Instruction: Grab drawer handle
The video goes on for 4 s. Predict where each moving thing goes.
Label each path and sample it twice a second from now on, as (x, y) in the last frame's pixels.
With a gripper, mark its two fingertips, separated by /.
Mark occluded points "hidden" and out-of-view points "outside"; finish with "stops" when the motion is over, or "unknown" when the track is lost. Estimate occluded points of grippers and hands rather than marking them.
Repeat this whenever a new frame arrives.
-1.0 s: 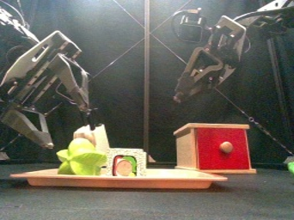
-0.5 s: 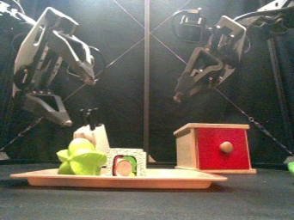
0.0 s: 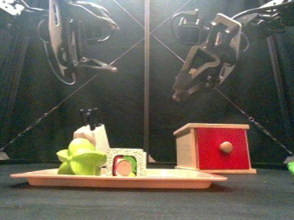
left gripper: (118, 28)/(115, 70) (115, 35)/(126, 62) (101, 32)/(115, 53) (94, 29)/(105, 52) (117, 48)/(121, 69) (140, 68)/(137, 86) (165, 88)/(157, 102) (174, 108)/(172, 110) (178, 115)/(177, 118)
right gripper: (174, 97)/(177, 100) (174, 94)/(180, 105) (203, 102)/(213, 111) (219, 127)/(230, 131) (219, 134)/(231, 136) (219, 140)/(231, 142) (220, 147)/(232, 147) (221, 148)/(233, 149) (221, 149)/(233, 150)

